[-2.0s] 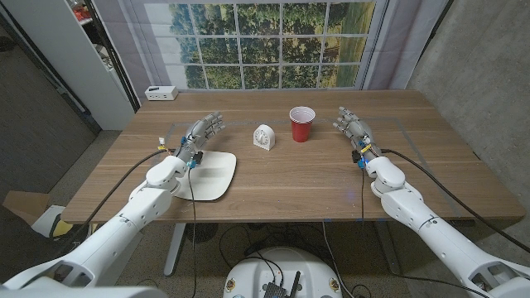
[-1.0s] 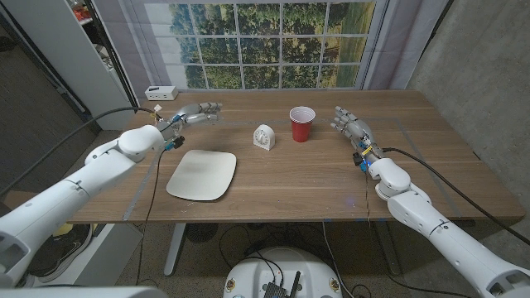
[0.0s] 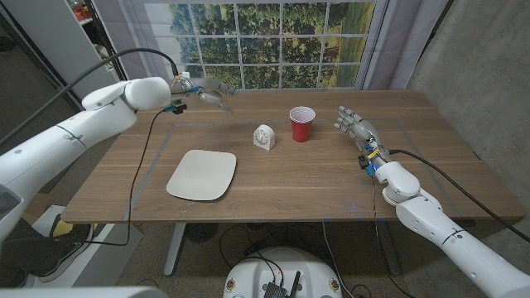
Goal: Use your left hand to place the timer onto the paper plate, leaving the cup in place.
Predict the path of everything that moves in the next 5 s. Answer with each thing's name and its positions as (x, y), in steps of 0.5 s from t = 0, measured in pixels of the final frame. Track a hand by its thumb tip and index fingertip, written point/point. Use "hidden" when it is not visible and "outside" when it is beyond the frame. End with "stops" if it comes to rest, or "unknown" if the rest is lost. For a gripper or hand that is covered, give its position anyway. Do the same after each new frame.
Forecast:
left robot hand: (231, 110)/(236, 94) (237, 113)/(248, 96) (243, 116)/(257, 101) (248, 119)/(264, 107) (252, 122)/(269, 115) (256, 131)/(272, 121) (258, 134)/(272, 124) (259, 135)/(271, 125) (261, 135)/(271, 126) (261, 132)/(271, 124) (260, 127)/(271, 117)

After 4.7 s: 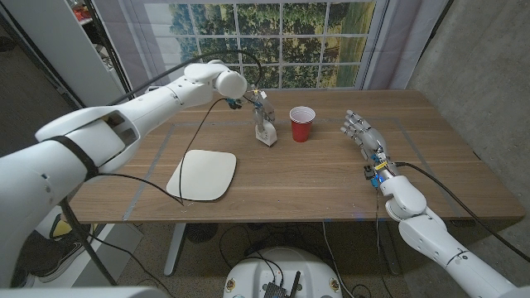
white timer: (266, 133) (264, 125) (261, 117) (254, 116) (244, 121) (233, 129) (225, 140) (216, 150) (206, 160) (202, 167) (203, 170)
left robot hand: (262, 131)/(272, 122) (259, 123)/(270, 113) (254, 115)/(266, 105) (248, 113)/(260, 103) (238, 120)/(250, 110) (227, 127)/(240, 117) (220, 138)/(231, 128) (212, 148)/(223, 138) (202, 158)/(214, 148) (198, 165)/(210, 155) (199, 168)/(211, 158)
right robot hand: (349, 124)/(348, 111) (347, 123)/(346, 110) (345, 121)/(344, 108) (343, 120)/(341, 107) (339, 118)/(336, 106) (336, 116)/(334, 103) (334, 114)/(331, 102) (332, 113)/(329, 101) stops

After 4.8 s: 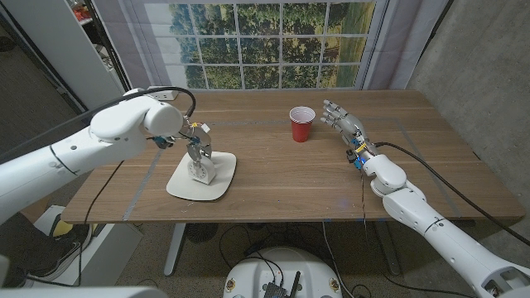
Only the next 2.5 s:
left robot hand: (197, 167)/(210, 158) (200, 170)/(212, 158) (199, 171)/(212, 158) (201, 172)/(214, 153) (213, 162)/(221, 141) (229, 146)/(231, 123)

